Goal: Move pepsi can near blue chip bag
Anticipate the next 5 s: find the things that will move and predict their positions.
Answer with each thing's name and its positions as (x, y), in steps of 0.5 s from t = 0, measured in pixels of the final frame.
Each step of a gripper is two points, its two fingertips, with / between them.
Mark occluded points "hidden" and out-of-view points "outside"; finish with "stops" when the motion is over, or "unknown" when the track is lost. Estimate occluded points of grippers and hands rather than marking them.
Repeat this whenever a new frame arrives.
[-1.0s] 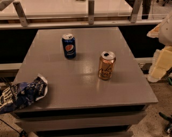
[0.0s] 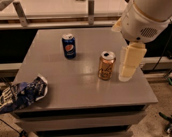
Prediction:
robot gripper: (124, 79)/(113, 29) (113, 72)/(106, 29) (102, 65)/(98, 29) (92, 59)/(92, 30) (85, 56)/(87, 31) (81, 56)/(85, 32) (78, 57)/(82, 32) (74, 57)/(78, 33) (68, 55)/(71, 36) (65, 51)/(67, 40) (62, 48)/(64, 40)

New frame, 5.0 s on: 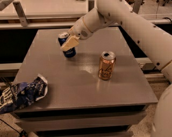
blue pepsi can: (67, 45) (66, 46) (62, 48) (57, 50) (51, 51) (45, 52) (41, 56) (38, 60) (38, 64) stops
robot gripper: (62, 48)/(64, 40) (61, 49)/(64, 40) (58, 51)/(60, 43) (53, 53)/(55, 44) (47, 55)/(49, 45) (41, 56)/(43, 45) (37, 60)/(38, 49) (35, 65)/(35, 53) (34, 68)/(34, 56) (36, 70)/(32, 54) (37, 72)/(30, 53)

